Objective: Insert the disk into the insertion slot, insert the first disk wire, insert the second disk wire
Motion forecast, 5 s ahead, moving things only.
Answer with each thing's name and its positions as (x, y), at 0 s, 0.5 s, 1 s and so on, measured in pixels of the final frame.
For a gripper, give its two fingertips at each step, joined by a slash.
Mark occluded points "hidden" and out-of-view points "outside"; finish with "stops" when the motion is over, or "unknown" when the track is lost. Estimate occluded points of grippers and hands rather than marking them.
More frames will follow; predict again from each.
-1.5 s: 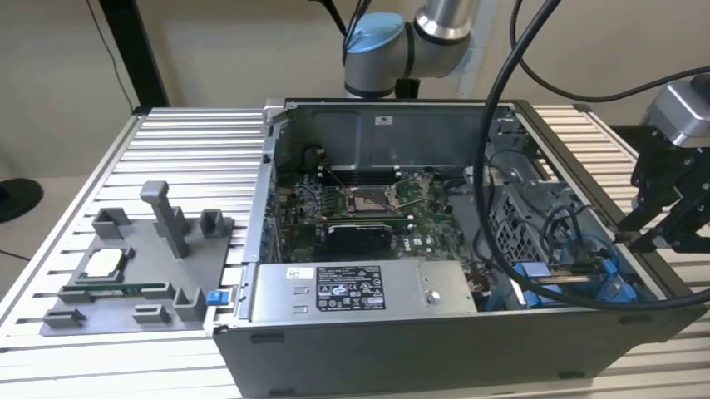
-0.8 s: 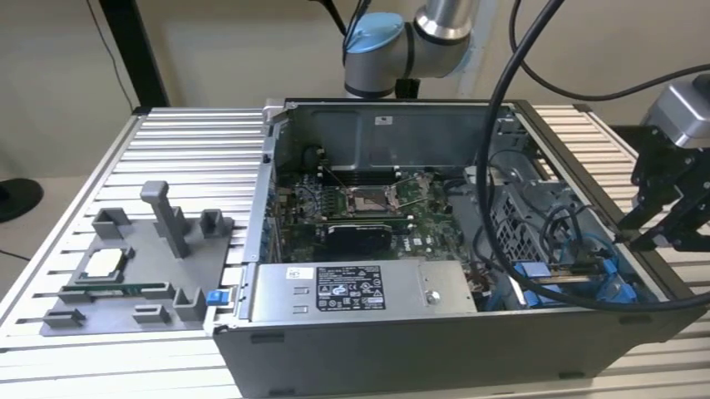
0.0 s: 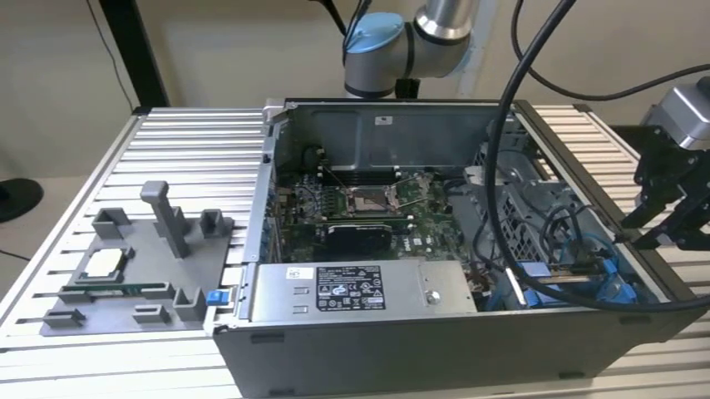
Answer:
black disk cable: (572, 215) (572, 215) (572, 215) (572, 215) (572, 215) (572, 214) (570, 212) (567, 208) (561, 201) (552, 196) (542, 196)
gripper: (625, 192)/(672, 265) (622, 194)/(669, 266) (617, 195)/(665, 265) (629, 234)/(629, 234) (628, 233)/(628, 233) (628, 230)/(628, 230) (626, 223)/(626, 223) (617, 221)/(617, 221) (608, 218)/(608, 218) (597, 215)/(597, 215) (585, 213)/(585, 213)

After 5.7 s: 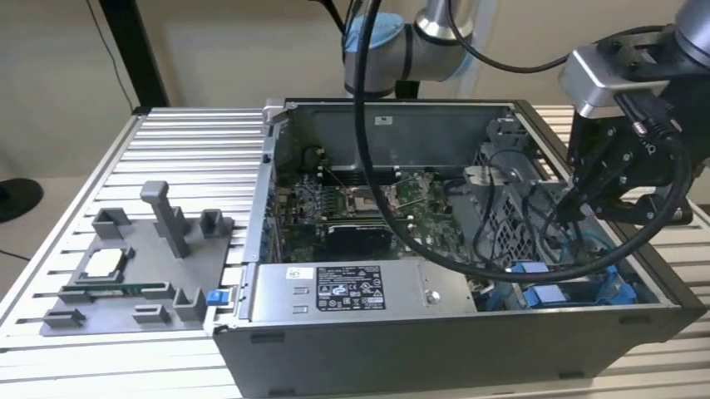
black disk cable: (531, 197) (527, 199) (525, 202) (525, 206) (527, 211) (528, 215) (530, 218) (532, 222) stops
gripper: (569, 212)/(569, 212) (563, 213)/(563, 213) (562, 216)/(562, 216) (564, 220)/(564, 220) (566, 224)/(566, 224) (568, 229)/(568, 229) (569, 234)/(569, 234) (571, 239)/(571, 239) (573, 245)/(573, 245) stops

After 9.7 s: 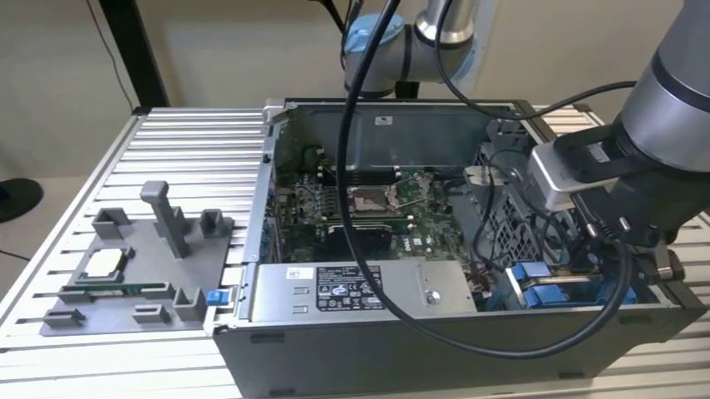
gripper: (583, 254)/(583, 254) (582, 255)/(582, 255) (580, 253)/(580, 253) (579, 255)/(579, 255) (578, 256)/(578, 256) (576, 256)/(576, 256) (575, 257)/(575, 257) (574, 259)/(574, 259) (572, 262)/(572, 262) (572, 262)/(572, 262) (563, 216)/(601, 290)

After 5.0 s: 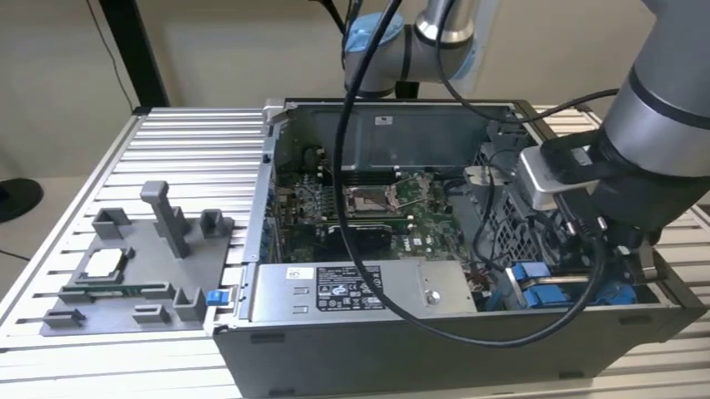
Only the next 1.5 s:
gripper: (563, 216)/(601, 290) (572, 202)/(613, 276) (581, 186)/(627, 262) (588, 175)/(635, 251)

